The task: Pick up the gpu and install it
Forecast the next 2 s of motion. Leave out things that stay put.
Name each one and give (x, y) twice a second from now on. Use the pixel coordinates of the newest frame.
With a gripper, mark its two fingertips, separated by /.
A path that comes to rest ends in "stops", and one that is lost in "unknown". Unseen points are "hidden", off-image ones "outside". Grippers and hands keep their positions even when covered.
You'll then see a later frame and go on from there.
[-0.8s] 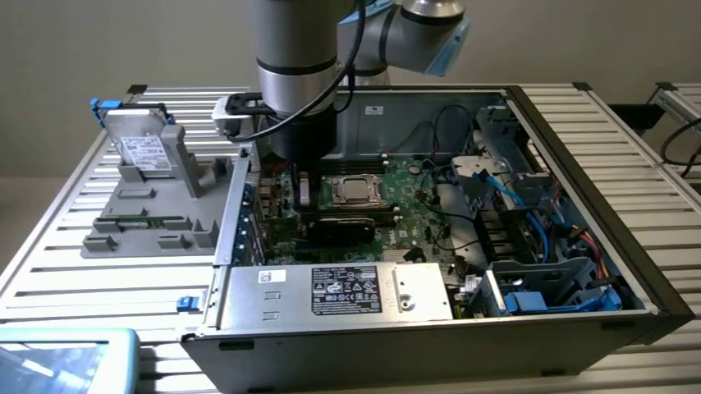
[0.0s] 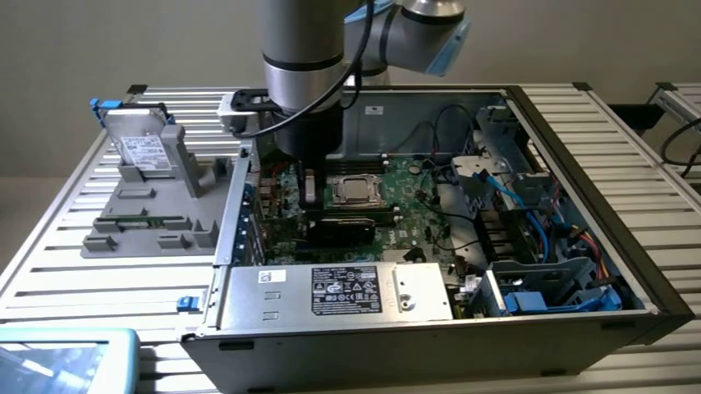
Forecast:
gripper: (313, 214)/(313, 215) (327, 213)/(327, 214) (329, 215)/(329, 216) (329, 216)/(329, 217) (328, 205)/(328, 206)

